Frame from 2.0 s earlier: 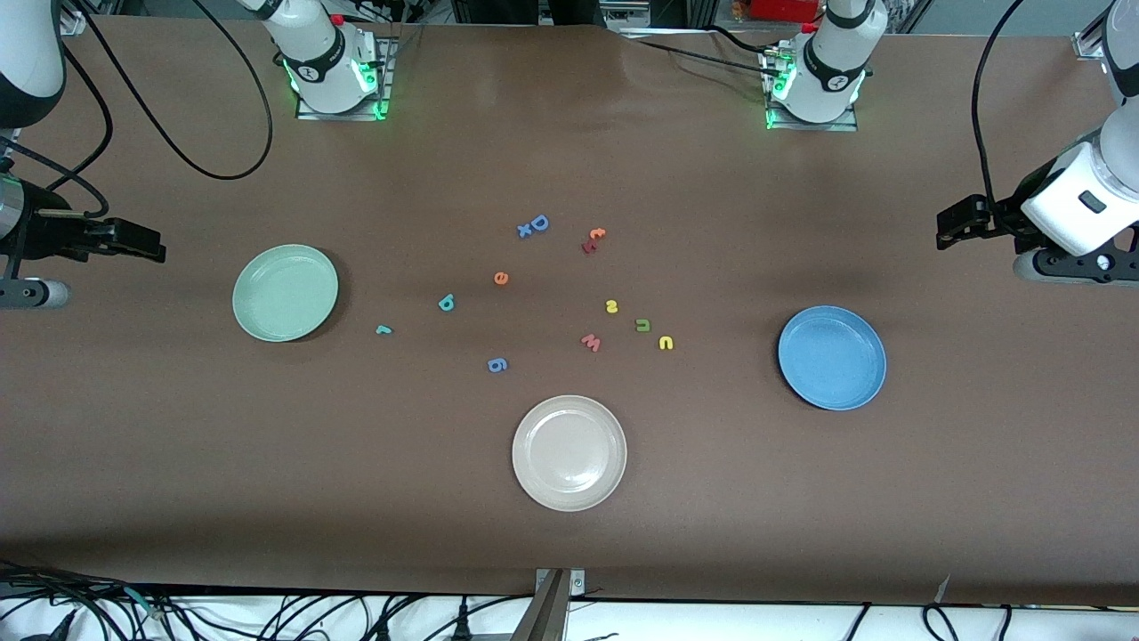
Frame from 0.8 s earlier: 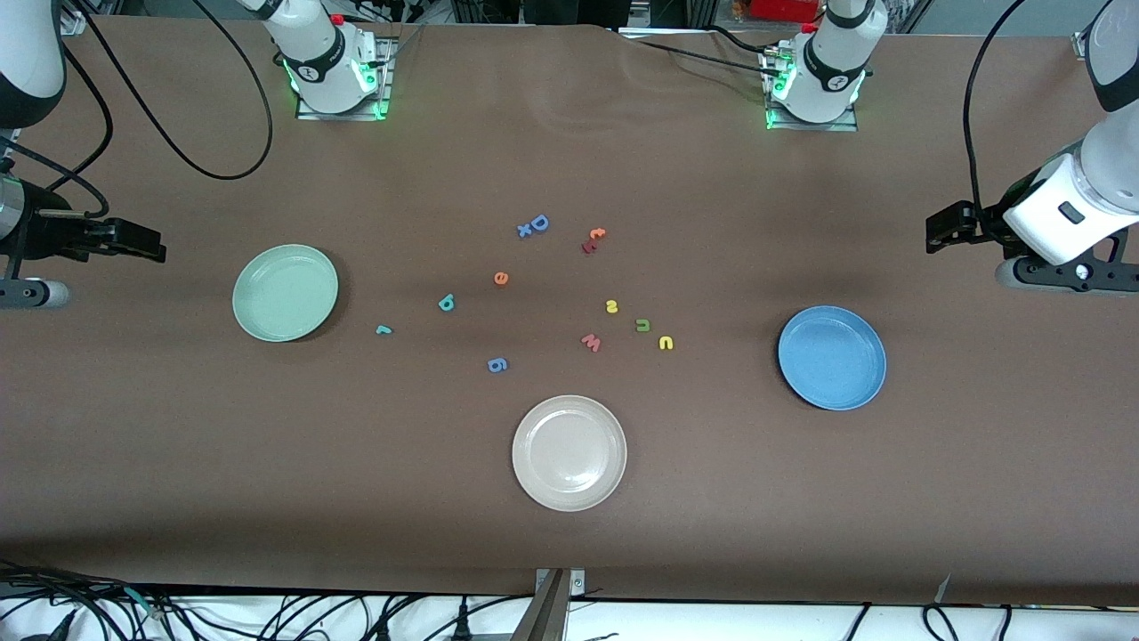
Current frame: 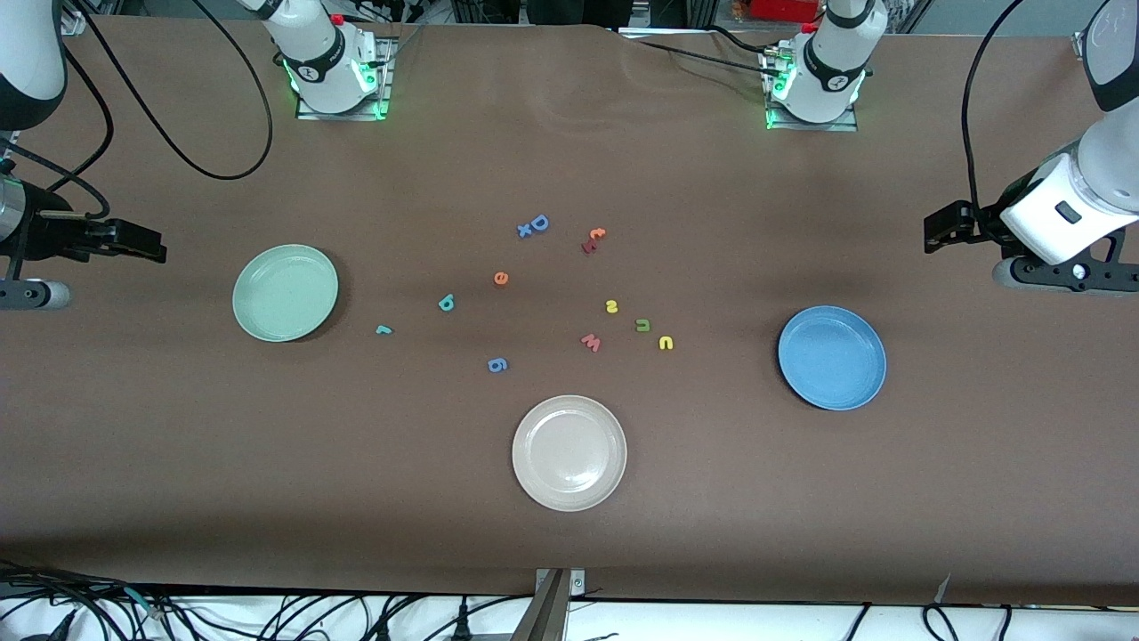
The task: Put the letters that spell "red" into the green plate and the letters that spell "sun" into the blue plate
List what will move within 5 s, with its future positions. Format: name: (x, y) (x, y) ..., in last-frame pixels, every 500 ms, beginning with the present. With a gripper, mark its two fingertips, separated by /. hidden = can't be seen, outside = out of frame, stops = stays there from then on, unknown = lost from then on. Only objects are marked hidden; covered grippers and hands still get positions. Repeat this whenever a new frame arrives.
robot's left gripper: (926, 247)/(997, 253) (926, 247)/(997, 253) (926, 247)/(997, 253) (926, 247)/(996, 253) (921, 246)/(991, 253) (920, 246)/(991, 253) (909, 243)/(979, 251) (898, 237)/(965, 246) (858, 238)/(924, 250) (816, 268)/(877, 280) (779, 299)/(836, 311)
robot's right gripper: (92, 255)/(161, 256) (86, 255)/(156, 256) (162, 268)/(228, 275) (311, 292)/(372, 303) (423, 300)/(477, 307) (462, 287)/(510, 289) (472, 280)/(517, 281) (486, 281)/(518, 281) (488, 281)/(516, 282) (495, 281)/(508, 281) (485, 281)/(499, 282)

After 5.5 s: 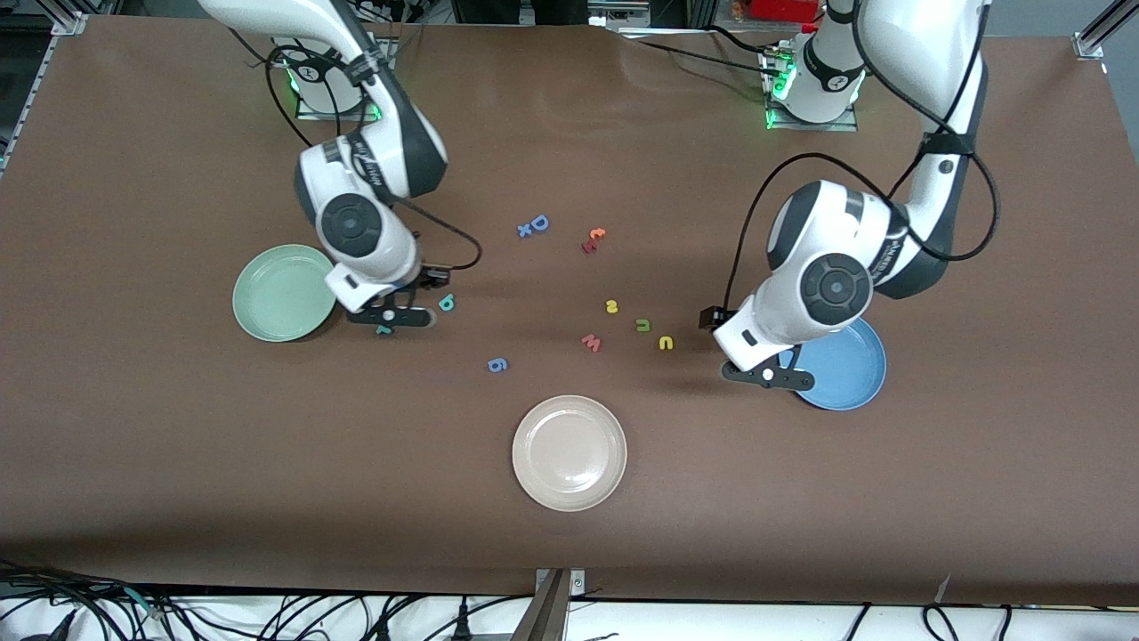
robot's left gripper: (713, 326)/(765, 334) (680, 341)/(730, 345) (649, 352)/(695, 352) (642, 346)/(687, 345) (640, 339)/(685, 338) (642, 341)/(682, 340) (648, 343)/(676, 342) (653, 344)/(675, 343) (657, 344)/(672, 344) (658, 344)/(671, 344) (714, 336)/(728, 337)
robot's right gripper: (412, 284)/(427, 285) (313, 290)/(328, 290) (261, 288)/(275, 288) (251, 287)/(265, 287) (248, 289)/(271, 288) (263, 299)/(304, 297) (332, 293)/(373, 299) (400, 287)/(439, 300) (413, 291)/(450, 304) (431, 288)/(467, 302) (433, 291)/(465, 303)

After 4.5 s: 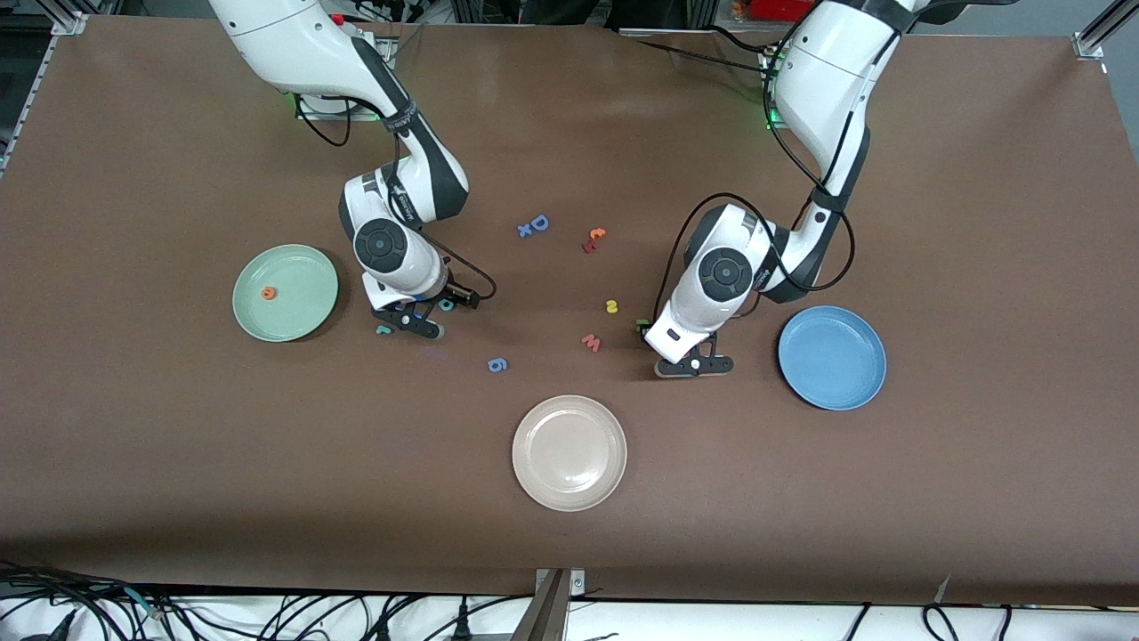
teal letter d: (447, 303) (447, 303) (445, 303) (443, 303) (441, 303) hidden hidden hidden (311, 281) hidden hidden
robot's left gripper: (658, 344)/(671, 344) (722, 335)/(735, 335) (807, 336)/(821, 338) (818, 339)/(842, 343) (747, 330)/(795, 335) (653, 298)/(700, 296) (629, 312)/(674, 307) (621, 321)/(665, 316) (623, 324)/(668, 321) (622, 327)/(663, 323) (627, 326)/(651, 324)
robot's right gripper: (432, 288)/(467, 302) (433, 291)/(465, 303) (429, 296)/(462, 305) (435, 299)/(456, 305) (437, 299)/(449, 303) (366, 298)/(379, 303) (291, 290)/(305, 293) (287, 275)/(308, 279) (280, 295)/(326, 301) (324, 311)/(370, 313) (347, 325)/(393, 327)

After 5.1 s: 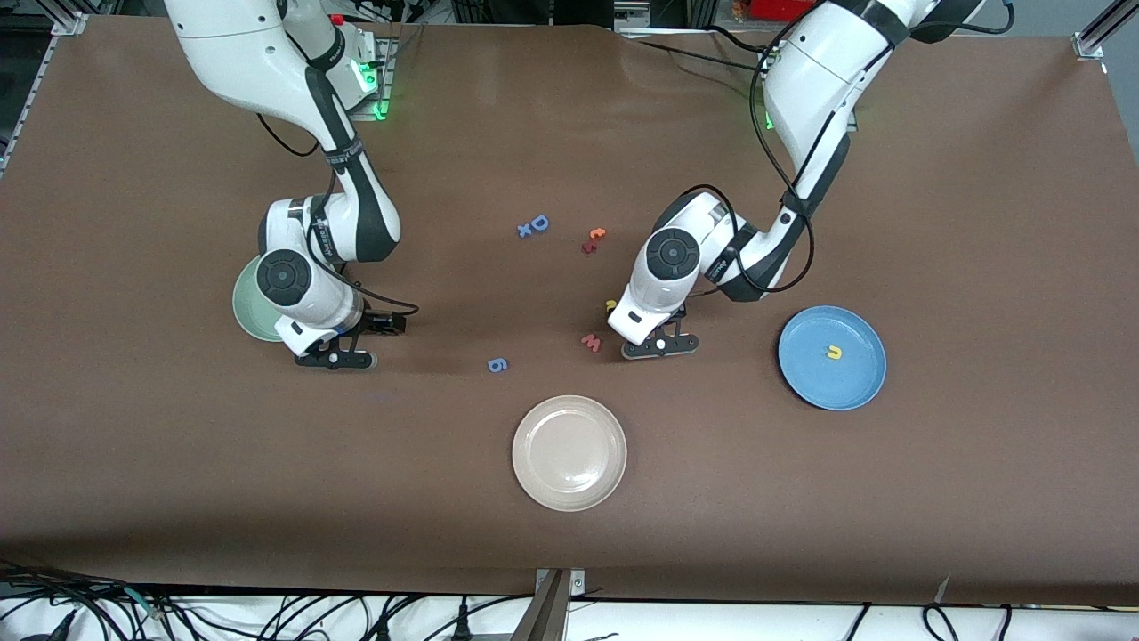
robot's left gripper: (629, 326)/(648, 324) (633, 326)/(646, 325) (654, 339)/(667, 338) (714, 352)/(728, 353) (779, 355)/(793, 358) (823, 358)/(839, 362) (791, 351)/(839, 360) (694, 323)/(743, 326) (610, 291)/(657, 288) (603, 300)/(648, 296) (593, 301)/(637, 297)
robot's right gripper: (348, 328)/(393, 330) (363, 330)/(406, 333) (366, 330)/(404, 333) (378, 333)/(392, 334) (373, 329)/(387, 331) (297, 297)/(311, 299) (271, 267)/(285, 269) (272, 263)/(292, 266) (228, 284)/(276, 289) (178, 276)/(235, 277) (161, 272)/(222, 272)

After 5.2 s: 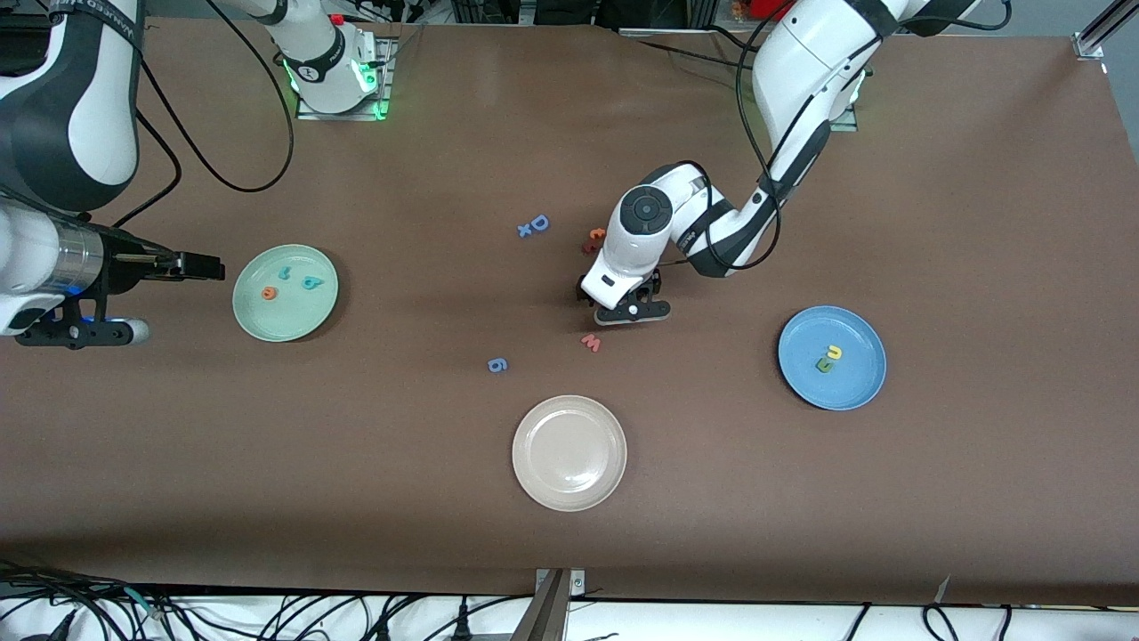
robot's left gripper: (591, 300)/(634, 296) (595, 303)/(629, 300) (600, 306)/(622, 303) (603, 306)/(614, 305) (617, 313)/(628, 312) (689, 323)/(701, 323) (776, 329)/(789, 331) (823, 334)/(835, 336) (814, 331)/(858, 338) (821, 329)/(874, 336) (841, 318)/(898, 323)
robot's right gripper: (158, 272)/(220, 272) (140, 274)/(202, 275) (106, 278)/(173, 275) (102, 276)/(168, 273) (105, 276)/(172, 275) (92, 271)/(161, 271) (93, 271)/(162, 270) (99, 269)/(167, 268) stops

